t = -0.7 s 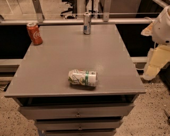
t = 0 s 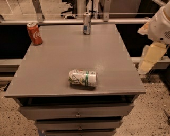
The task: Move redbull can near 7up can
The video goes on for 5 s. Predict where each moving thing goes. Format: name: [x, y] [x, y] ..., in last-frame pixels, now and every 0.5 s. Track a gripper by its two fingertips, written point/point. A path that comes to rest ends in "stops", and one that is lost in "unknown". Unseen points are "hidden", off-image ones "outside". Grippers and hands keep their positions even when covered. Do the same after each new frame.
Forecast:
robot gripper: [141, 73]/[138, 32] [123, 60]/[128, 27] [105, 48]/[117, 22] [93, 38]/[110, 19] [91, 36]/[109, 18] [88, 33]/[107, 17] [83, 28]/[100, 16] [79, 28]/[95, 17] [80, 26]/[92, 18] [83, 23]/[92, 19] [84, 23]/[93, 19]

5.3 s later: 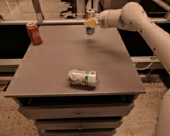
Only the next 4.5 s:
silver and blue Red Bull can: [90, 22] [93, 28] [95, 38] [99, 43] [100, 48] [100, 52] [99, 54] [98, 57] stops
robot gripper: [84, 23]/[94, 18] [87, 29]/[96, 24] [88, 40]/[98, 33] [93, 45]/[102, 37] [94, 50]/[103, 41] [94, 55]/[103, 44] [93, 58]/[102, 46] [91, 63]/[99, 44] [94, 71]/[102, 40] [112, 66]/[123, 38]

